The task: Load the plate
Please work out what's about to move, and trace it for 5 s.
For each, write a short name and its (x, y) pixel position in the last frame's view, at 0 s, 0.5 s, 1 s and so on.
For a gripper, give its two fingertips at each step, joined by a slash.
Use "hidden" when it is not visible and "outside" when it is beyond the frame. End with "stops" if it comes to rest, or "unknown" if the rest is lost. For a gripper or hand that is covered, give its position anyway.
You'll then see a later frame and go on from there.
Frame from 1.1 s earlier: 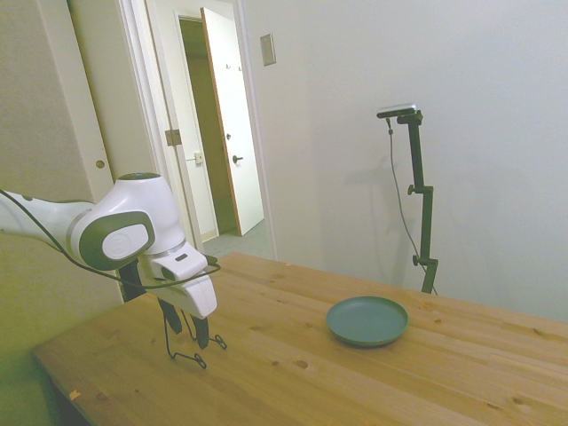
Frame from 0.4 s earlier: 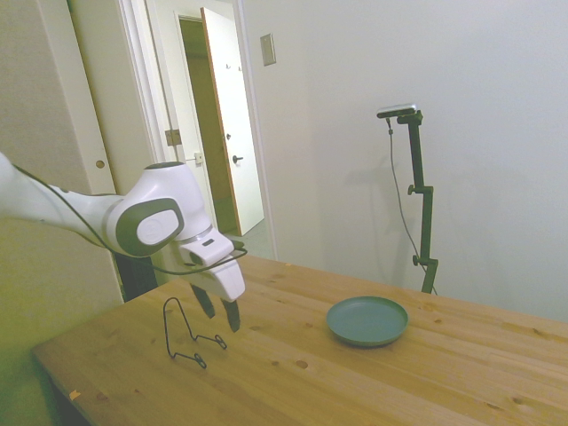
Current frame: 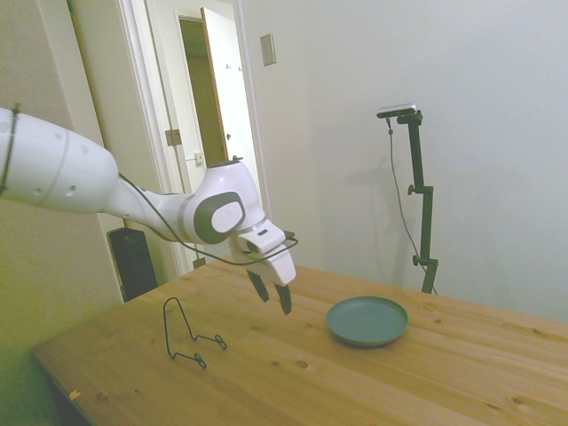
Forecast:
green plate: (367, 321) (367, 321) (367, 321) (367, 321) (367, 321) (368, 322) (363, 326) (355, 333) (343, 318) (315, 290) (277, 267)
gripper: (286, 309)/(266, 298) (309, 297)/(290, 287) (333, 293)/(316, 289) (346, 303)/(329, 301) (345, 310)/(328, 308) (344, 313)/(330, 311) (339, 314)/(331, 312) (333, 311)/(332, 311) (324, 294)/(324, 294) (304, 258)/(304, 258) (269, 225)/(269, 225)

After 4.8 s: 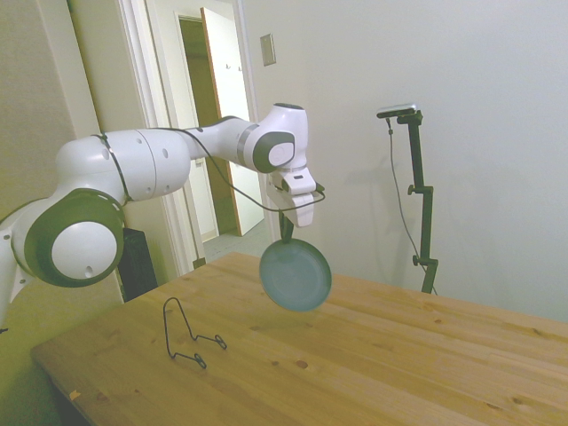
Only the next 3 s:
green plate: (296, 275) (248, 254) (224, 264) (191, 285) (181, 300) (182, 309) (183, 315)
gripper: (286, 240)/(286, 240) (246, 215)/(246, 215) (217, 222)/(217, 222) (177, 246)/(177, 246) (175, 257)/(175, 257) (176, 266)/(176, 266) (176, 273)/(176, 273)

